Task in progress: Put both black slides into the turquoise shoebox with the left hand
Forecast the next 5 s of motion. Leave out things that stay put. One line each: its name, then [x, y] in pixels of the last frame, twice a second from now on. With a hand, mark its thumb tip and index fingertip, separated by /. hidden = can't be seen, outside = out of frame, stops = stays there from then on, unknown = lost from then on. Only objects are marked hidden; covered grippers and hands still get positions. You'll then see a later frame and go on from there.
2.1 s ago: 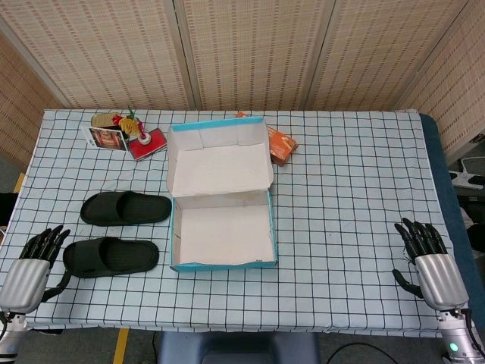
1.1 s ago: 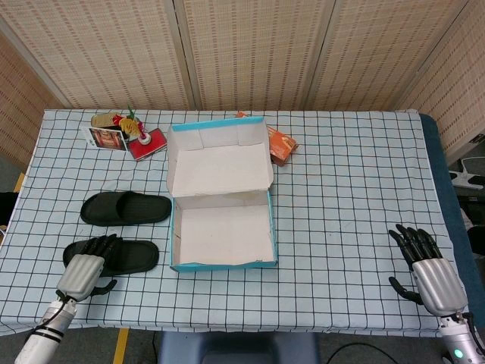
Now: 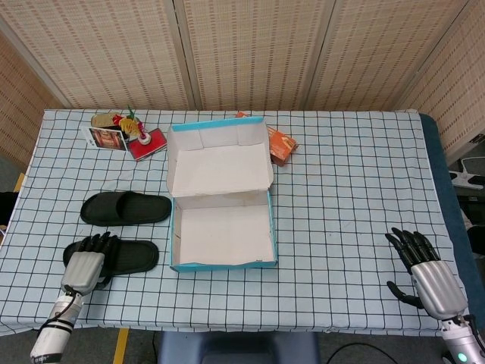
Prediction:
black slide sandal: [111, 257] [107, 256] [106, 255] [101, 245] [109, 224] [176, 218] [229, 224] [226, 222] [222, 221] [215, 218] [214, 222]
turquoise shoebox: [222, 195] [222, 195] [222, 195] [222, 195] [222, 195] [222, 195] [222, 195] [222, 195] [221, 193] [215, 190] [211, 190]
left robot hand: [110, 276]/[117, 237] [105, 277]/[111, 236] [104, 276]/[110, 236] [100, 270]/[101, 233] [110, 248]/[110, 211] [171, 240]/[176, 202] [219, 243]/[229, 206] [219, 240]/[225, 204] [215, 239]/[221, 205] [210, 236]/[215, 202] [210, 239]/[216, 206]
right robot hand: [388, 283]/[385, 234] [387, 284]/[384, 235] [387, 284]/[384, 235] [386, 285]/[382, 236] [385, 285]/[380, 237] [384, 284]/[381, 236] [386, 282]/[382, 234] [385, 283]/[381, 235] [383, 286]/[378, 238] stops

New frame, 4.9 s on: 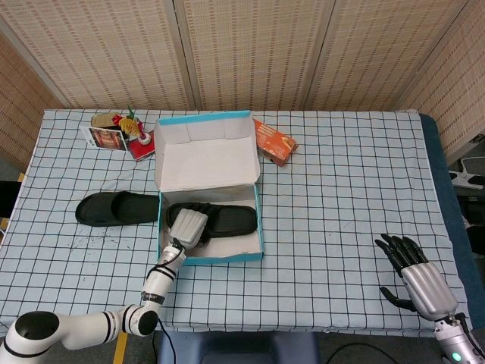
black slide sandal: [211, 221] [222, 227] stops
black slide sandal: [121, 209] [121, 209] [121, 209] [121, 209] [121, 209] [121, 208] [120, 207] [117, 206] [108, 187] [120, 181] [163, 204]
turquoise shoebox: [209, 189] [220, 195] stops
left robot hand: [208, 238]/[213, 206] [216, 244]/[229, 206] [224, 245]/[240, 204] [188, 237]/[204, 190] [140, 226]/[147, 186] [123, 226]/[129, 192] [116, 225]/[120, 191] [114, 224]/[116, 193] [106, 209]/[103, 180] [118, 203]/[115, 173] [154, 225]/[160, 190]

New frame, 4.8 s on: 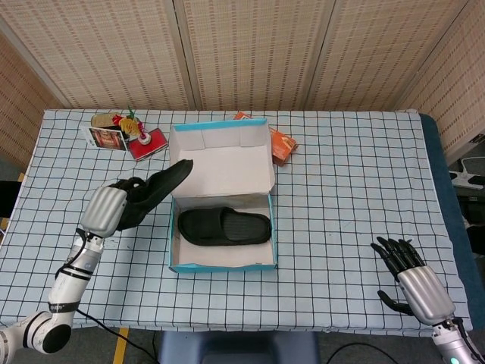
black slide sandal: [225, 227] [225, 227] [225, 227] [225, 227] [224, 227] [214, 225] [207, 224] [208, 228] [212, 232] stops
black slide sandal: [147, 196] [187, 218] [206, 238] [219, 246] [221, 252] [216, 255] [213, 256] [214, 257] [218, 260] stops
turquoise shoebox: [223, 196] [223, 196] [223, 196] [223, 196] [222, 197] [211, 201] [203, 204] [201, 206] [205, 209] stops
left robot hand: [142, 217]/[145, 182] [173, 237]/[184, 202] [191, 251]/[205, 221] [205, 257]/[221, 229] [211, 260]/[227, 237] [212, 265]/[228, 244] [212, 267]/[228, 246] [214, 262]/[233, 238] [216, 259]/[237, 227] stops

